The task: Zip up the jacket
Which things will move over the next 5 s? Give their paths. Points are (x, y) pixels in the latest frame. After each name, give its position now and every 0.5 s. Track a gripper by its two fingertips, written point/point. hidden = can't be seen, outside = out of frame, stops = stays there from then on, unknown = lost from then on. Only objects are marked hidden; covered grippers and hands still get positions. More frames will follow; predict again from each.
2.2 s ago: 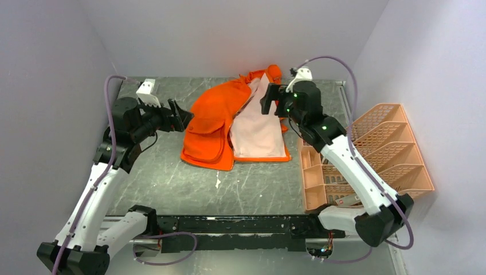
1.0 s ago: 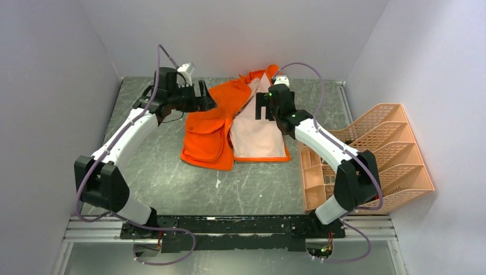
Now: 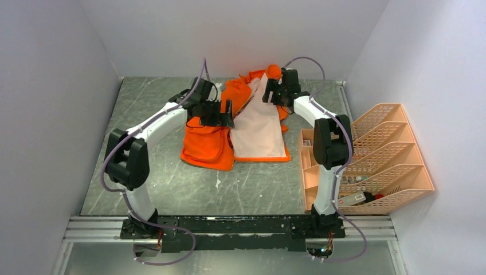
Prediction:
orange jacket with pale pink lining: (236, 124) (236, 125) (235, 126) (233, 130) stops
robot's left gripper: (217, 126)/(234, 127) (225, 125)/(237, 126) (224, 128)/(225, 128) (212, 131)/(212, 131) (203, 137)/(203, 137) (173, 123)/(173, 123) (165, 133)/(166, 133) (177, 139)/(181, 138) (182, 136)/(185, 135) stops
robot's right gripper: (263, 99)/(278, 102) (266, 102)/(268, 102) (268, 109)/(268, 109) (273, 119)/(273, 119) (280, 124)/(280, 124) (287, 122)/(287, 122) (284, 129)/(284, 129) (273, 128)/(290, 131) (276, 157)/(294, 162) (269, 172)/(287, 179) (272, 172)/(273, 173)

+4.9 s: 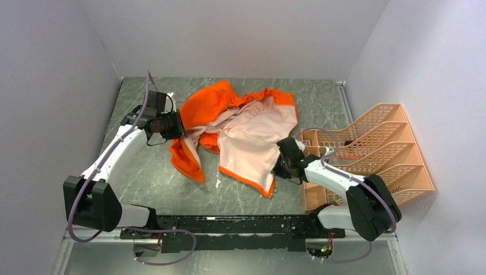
orange jacket with pale pink lining: (234, 134) (233, 128) (241, 123) (230, 125) (229, 130) stops
robot's left gripper: (184, 136)/(187, 135) (184, 136)/(187, 135) (183, 135)/(186, 135) (184, 135)/(188, 134) (185, 135)/(189, 135) (190, 138)/(196, 137) (201, 147)/(216, 147) (194, 135)/(213, 135) (187, 130)/(207, 130) (190, 138)/(209, 138) (202, 147)/(219, 148)
robot's right gripper: (272, 172)/(274, 173) (278, 144)/(279, 144) (339, 119)/(339, 119) (263, 120)/(263, 120) (236, 165)/(237, 164) (231, 159)/(247, 151) (243, 170)/(257, 165) (243, 163)/(245, 163) (233, 166)/(233, 166) (222, 172)/(222, 172) (236, 173)/(240, 171)

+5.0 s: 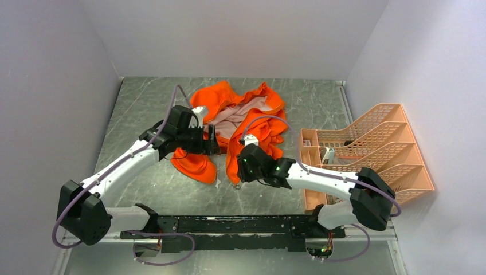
robot's left gripper: (204, 149)/(221, 151) (217, 169)/(232, 169) (227, 172)/(237, 170) (235, 170)/(236, 170) (238, 167)/(239, 167) (240, 169)/(240, 169) (243, 170)/(243, 170) (245, 173)/(246, 173) (247, 173)/(247, 173) (236, 185)/(236, 184) (235, 185)/(236, 185)
robot's right gripper: (238, 174)/(243, 173) (244, 174)/(250, 171) (243, 176)/(250, 173) (241, 178)/(247, 174) (236, 178)/(247, 171) (238, 180)/(251, 172) (237, 179)/(250, 171) (237, 179)/(247, 172) (242, 180)/(253, 173) (243, 182)/(255, 177) (237, 188)/(245, 183)

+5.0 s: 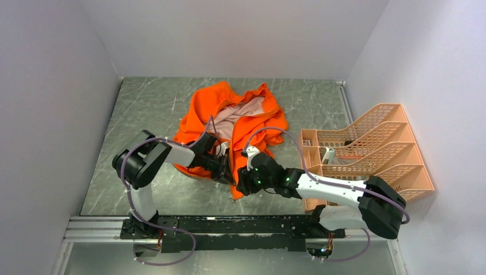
robot's left gripper: (235, 185)/(236, 185) (235, 185)/(236, 184) (235, 185)/(236, 185) (235, 185)/(236, 185) (236, 186)/(236, 185) (236, 186)/(237, 186) (236, 186)/(237, 186) (236, 186)/(237, 186) (236, 185)/(237, 185) (233, 174)/(240, 174) (229, 164)/(238, 164)
robot's right gripper: (237, 188)/(245, 183) (237, 191)/(246, 186) (236, 195)/(247, 189) (234, 194)/(247, 187) (237, 193)/(250, 186) (236, 194)/(250, 187) (236, 196)/(249, 187) (235, 195)/(243, 190) (239, 192)/(239, 192) (243, 187)/(243, 187) (241, 169)/(241, 169)

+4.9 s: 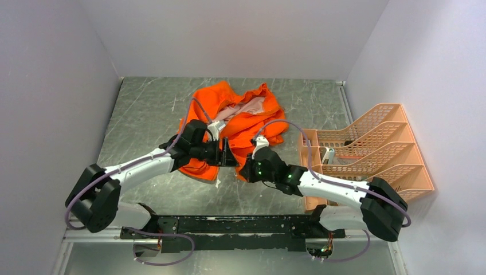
robot's left gripper: (230, 164)/(239, 165) (230, 163)/(238, 163) (236, 165)/(240, 164) (238, 163)/(240, 163) (239, 163)/(240, 163) (240, 163)/(240, 163) (240, 164)/(240, 164) (238, 161)/(240, 161) (220, 142)/(226, 144) (203, 136)/(212, 138) (205, 138)/(214, 139)
robot's right gripper: (241, 172)/(241, 172) (240, 166)/(240, 166) (240, 166)/(240, 166) (240, 167)/(240, 167) (239, 168)/(239, 168) (238, 168)/(239, 168) (237, 169)/(238, 169) (238, 169)/(238, 169) (239, 143)/(240, 143) (243, 128)/(243, 128) (246, 128)/(246, 128)

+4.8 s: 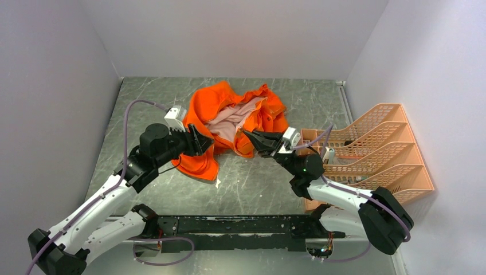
robot's left gripper: (204, 138)/(213, 139) (206, 142)/(216, 143) (206, 164)/(216, 163) (206, 171)/(217, 171) (202, 175)/(215, 177) (202, 176)/(214, 178) (197, 174)/(211, 176) (197, 175)/(211, 177) (199, 176)/(212, 178) stops
robot's right gripper: (245, 128)/(245, 128) (249, 132)/(249, 132) (255, 137)/(255, 137) (256, 139)/(256, 139) (255, 139)/(255, 139) (255, 139)/(255, 139) stops

